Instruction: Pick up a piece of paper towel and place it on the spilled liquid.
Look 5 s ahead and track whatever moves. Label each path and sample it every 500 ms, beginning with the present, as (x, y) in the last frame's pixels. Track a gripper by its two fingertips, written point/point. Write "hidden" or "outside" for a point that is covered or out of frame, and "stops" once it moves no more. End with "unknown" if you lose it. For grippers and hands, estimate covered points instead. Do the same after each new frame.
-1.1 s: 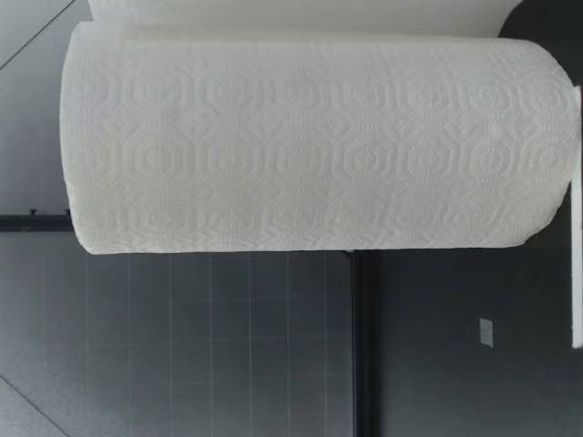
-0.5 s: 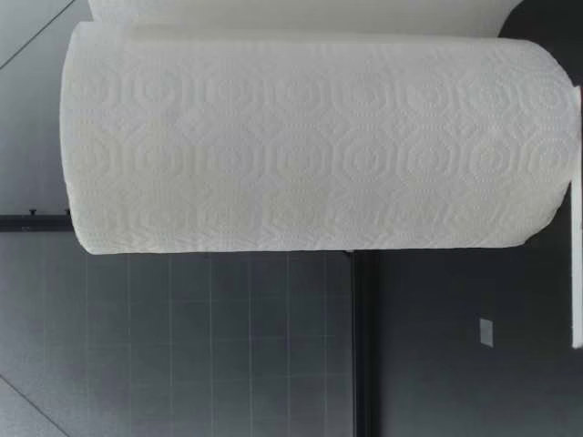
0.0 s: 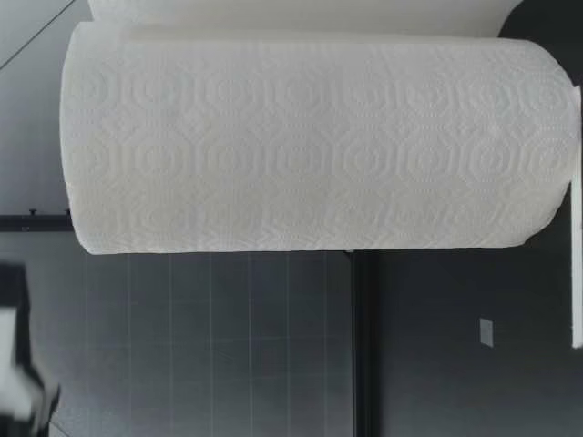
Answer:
white paper towel sheet: (302, 0) (302, 0) (302, 0) (302, 0) (302, 0) (302, 0) (302, 0) (323, 0) (357, 0) (446, 0) (446, 0)
left gripper: (11, 264)/(18, 271) (40, 172)/(48, 180) (73, 174)/(82, 183) (82, 174)/(91, 183) (83, 177)/(92, 186) (84, 178)/(93, 187) (86, 178)/(95, 188) (90, 181)/(99, 190) (95, 188)/(104, 198) (97, 191)/(106, 200) (95, 195)/(104, 204)
right gripper: outside outside outside outside (227, 17)/(246, 0) (243, 30)/(260, 1) (248, 25)/(260, 5) (260, 0)/(269, 0) outside outside outside

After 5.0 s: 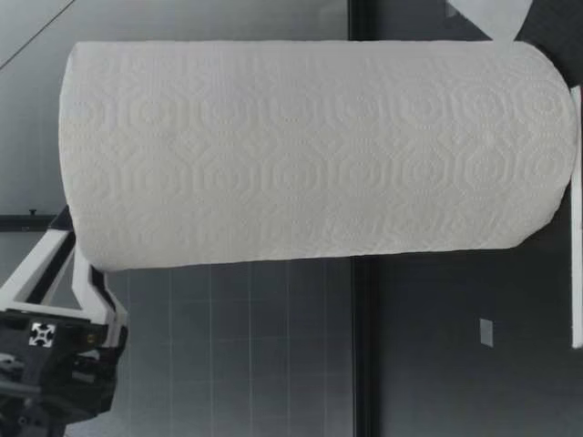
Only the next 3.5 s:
white paper towel sheet: (446, 0) (384, 0) (373, 22) (379, 30) (389, 32) (399, 32) (403, 23) (407, 18)
left gripper: (95, 195)/(104, 204) (86, 183)/(95, 192) (22, 183)/(26, 192) (0, 190)/(0, 200) (0, 195)/(0, 204) (0, 198)/(0, 208) (0, 200)/(0, 209) (0, 229)/(0, 239)
right gripper: outside outside (308, 7)/(314, 13) (343, 38)/(350, 38) (362, 64)/(373, 51) (355, 73)/(372, 44) (328, 59)/(355, 35) (102, 36)/(114, 0)

